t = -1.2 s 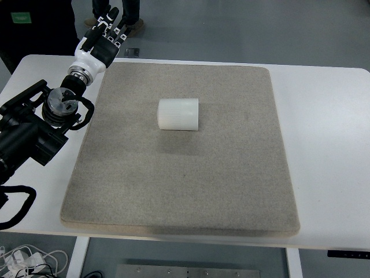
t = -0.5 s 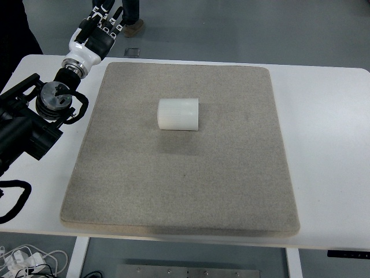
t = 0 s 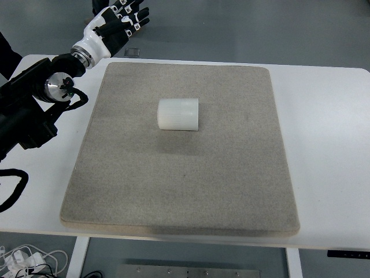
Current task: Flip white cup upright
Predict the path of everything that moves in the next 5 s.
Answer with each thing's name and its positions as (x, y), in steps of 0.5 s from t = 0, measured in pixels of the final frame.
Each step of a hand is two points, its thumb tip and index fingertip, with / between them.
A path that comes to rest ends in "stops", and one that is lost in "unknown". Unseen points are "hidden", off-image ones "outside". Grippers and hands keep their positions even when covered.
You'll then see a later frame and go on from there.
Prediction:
white cup: (178, 114) (178, 114) (178, 114) (178, 114) (178, 114) (177, 115) (178, 107) (183, 75) (178, 44) (168, 41) (169, 54)
black and white robot hand: (130, 24)/(142, 0) (171, 55)/(177, 12) (177, 96)/(195, 57) (180, 120)/(204, 85) (178, 127)/(202, 96) (179, 131)/(203, 103) (184, 122)/(205, 97) (191, 87)/(204, 57) (185, 47)/(188, 15) (173, 44)/(170, 10) (173, 57)/(169, 22)

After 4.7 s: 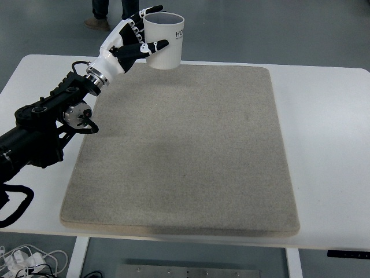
white cup: (164, 41) (172, 62) (179, 83) (179, 94) (179, 97) (176, 99) (168, 100) stops
black and white robot hand: (168, 42)/(162, 8) (177, 66)/(173, 31) (186, 90)/(183, 55) (186, 101)/(184, 67) (185, 104)/(184, 70) (184, 105)/(179, 66) (181, 97)/(174, 55) (176, 55)/(165, 10) (143, 23)/(128, 1) (121, 16)/(107, 1) (114, 25)/(101, 24)

